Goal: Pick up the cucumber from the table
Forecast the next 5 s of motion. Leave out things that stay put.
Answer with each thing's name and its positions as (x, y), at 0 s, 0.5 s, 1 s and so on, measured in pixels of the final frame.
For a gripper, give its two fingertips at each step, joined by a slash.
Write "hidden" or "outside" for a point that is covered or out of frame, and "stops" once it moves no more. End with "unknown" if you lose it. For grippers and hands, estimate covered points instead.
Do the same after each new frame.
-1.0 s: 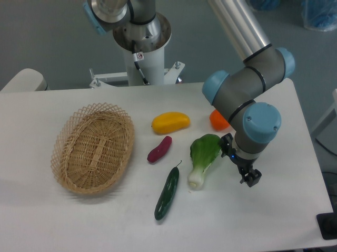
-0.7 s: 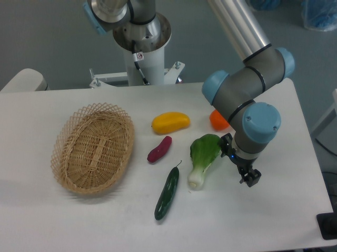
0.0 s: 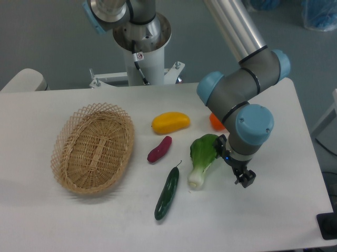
dark green cucumber: (167, 193) (167, 193) (167, 193) (167, 193) (167, 193) (167, 194) (183, 194) (205, 186) (223, 178) (231, 176) (232, 176)
gripper: (237, 181)/(220, 157) (218, 179)/(198, 157) (194, 187)/(172, 167) (181, 201)/(157, 185) (175, 206)/(152, 195) (168, 205)/(161, 202) (181, 207)/(173, 204) (203, 196)/(196, 193) (220, 186)/(213, 182) (225, 186)/(219, 180) (225, 187)/(219, 181)

